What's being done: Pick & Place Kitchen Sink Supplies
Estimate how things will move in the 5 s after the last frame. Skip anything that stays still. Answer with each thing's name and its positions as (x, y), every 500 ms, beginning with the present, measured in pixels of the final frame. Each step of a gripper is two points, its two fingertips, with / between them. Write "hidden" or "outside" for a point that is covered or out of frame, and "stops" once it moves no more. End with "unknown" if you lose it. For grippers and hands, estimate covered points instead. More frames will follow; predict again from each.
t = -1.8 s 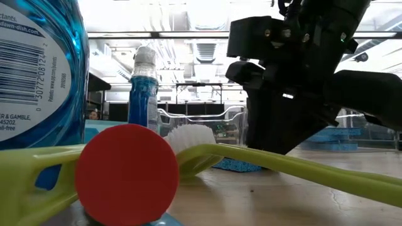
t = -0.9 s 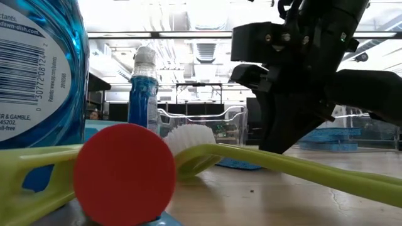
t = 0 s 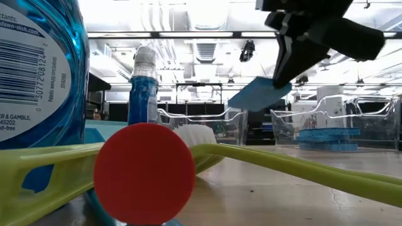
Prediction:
blue sponge: (259, 94) (280, 65) (297, 63) (321, 89) (326, 103) (326, 107) (328, 114) (329, 121) (331, 127) (333, 126) (334, 125)
robot's right gripper: (275, 87)/(275, 87) (291, 58)/(291, 58) (304, 54)/(304, 54) (333, 85)/(333, 85) (335, 97)/(335, 97) (334, 99)/(334, 98) (334, 99)/(334, 98) (334, 100)/(333, 98) (325, 87)/(325, 85) (300, 56)/(300, 59) outside

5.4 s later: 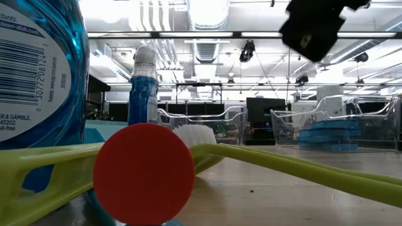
green dish brush with curved neck: (281, 163) (284, 161) (286, 159) (288, 155) (288, 143) (275, 100) (245, 44) (227, 50) (217, 65) (209, 77) (209, 100)
robot's right gripper: (291, 14)/(284, 32) (288, 66)/(274, 98) (281, 149)/(270, 159) (283, 183)/(274, 181) (294, 180)/(290, 179) (279, 108)/(277, 109) (232, 39)/(232, 40) (221, 57)/(222, 56) (211, 70)/(212, 70) (201, 73)/(202, 73) (201, 101)/(202, 101)

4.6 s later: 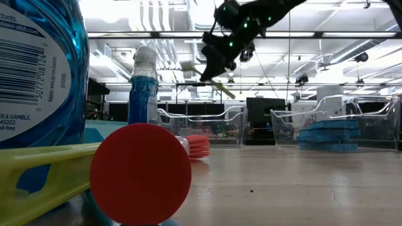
green dish brush with curved neck: (207, 80) (209, 105) (209, 121) (208, 135) (206, 141) stops
robot's right gripper: (200, 80)/(201, 80) (201, 106)/(202, 106) (203, 131)/(204, 130) (202, 133)/(204, 133) (203, 124)/(205, 123) (202, 84)/(204, 84) (214, 72)/(216, 76) (234, 76)/(237, 82) (212, 78)/(217, 89) (207, 112)/(213, 121) (200, 130)/(206, 136)

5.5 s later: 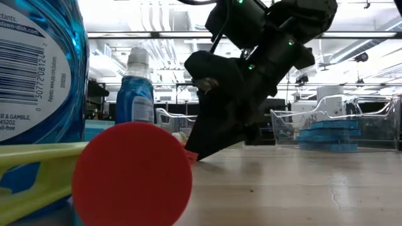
red dish brush with suction base: (136, 176) (126, 176) (123, 176) (122, 176) (122, 176) (123, 177) (129, 181) (176, 175) (232, 168) (249, 166) (249, 166)
green dish brush with slotted handle: (47, 175) (45, 176) (44, 176) (44, 176) (44, 176) (46, 176) (53, 173) (76, 174) (99, 177) (105, 177) (105, 177)
teal dish brush: (106, 191) hidden hidden hidden hidden hidden (108, 191) (138, 189) (166, 187) (171, 186) (171, 186)
robot's right gripper: (187, 156)/(194, 160) (196, 156)/(196, 157) (200, 111)/(200, 111) (168, 94)/(176, 116) (164, 112)/(180, 133) (160, 106)/(164, 118) (142, 140)/(142, 140) (177, 157)/(177, 157) (216, 155)/(216, 155) (257, 119)/(251, 118) (272, 132)/(245, 125)

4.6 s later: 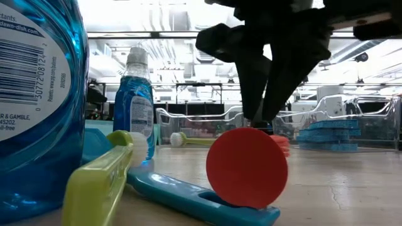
red dish brush with suction base: (249, 166) (249, 166) (247, 159) (238, 115) (231, 50) (226, 49) (218, 76) (211, 102) (212, 121) (213, 127) (213, 129)
green dish brush with slotted handle: (105, 177) (105, 177) (98, 177) (78, 178) stops
teal dish brush: (171, 186) (171, 186) (155, 184) (112, 176) stops
robot's right gripper: (266, 119)/(252, 117) (278, 145)/(249, 137) (265, 157)/(258, 154) (282, 125)/(279, 124) (246, 48)/(245, 48) (220, 48)/(222, 49) (212, 73)/(213, 73) (211, 103)/(212, 103) (213, 122)/(214, 122) (214, 126)/(215, 126) (213, 120)/(220, 120)

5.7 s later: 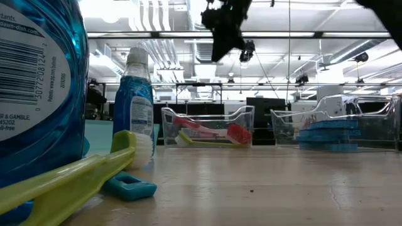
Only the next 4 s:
robot's right gripper: (214, 62)/(215, 63) (232, 14)/(232, 14) (275, 13)/(275, 14) (302, 21)/(302, 21) (315, 32)/(315, 32) (322, 44)/(322, 44) (318, 58)/(318, 58) stops

